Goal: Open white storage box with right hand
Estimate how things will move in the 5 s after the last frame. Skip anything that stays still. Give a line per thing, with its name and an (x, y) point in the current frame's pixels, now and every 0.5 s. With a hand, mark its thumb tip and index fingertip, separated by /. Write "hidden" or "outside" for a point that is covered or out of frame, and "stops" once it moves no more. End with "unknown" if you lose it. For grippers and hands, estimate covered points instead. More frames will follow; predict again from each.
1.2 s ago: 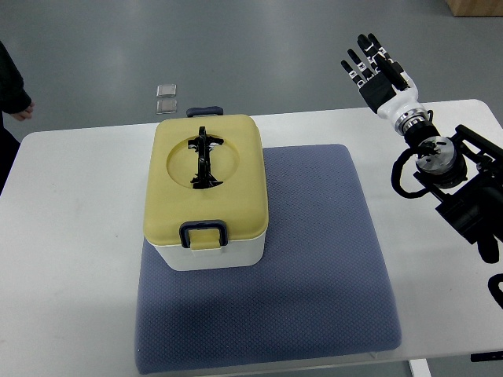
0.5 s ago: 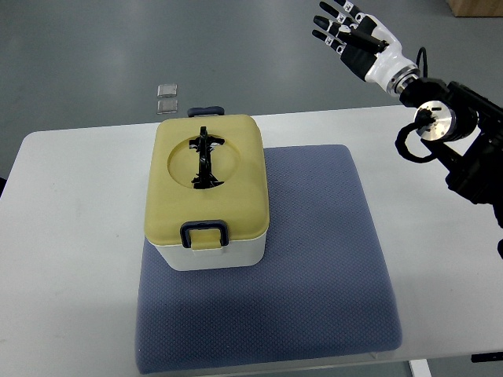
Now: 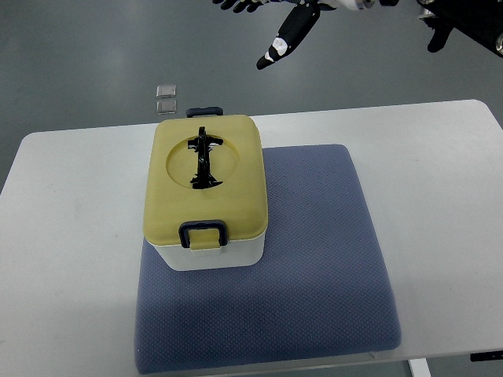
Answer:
yellow lid with black handle: (206, 177) (206, 177) (206, 177) (206, 177) (200, 173) (222, 146) (260, 170) (298, 194) (336, 218) (333, 235) (336, 242)
white and black robot hand: (259, 67)/(215, 2) (244, 137)/(174, 101) (227, 158)/(160, 121) (212, 155)/(171, 145) (204, 144)/(181, 145) (234, 110)/(204, 111) (273, 137)/(244, 138) (312, 164)/(284, 165) (350, 191)/(324, 192) (349, 210)/(305, 191) (353, 184)/(300, 136)

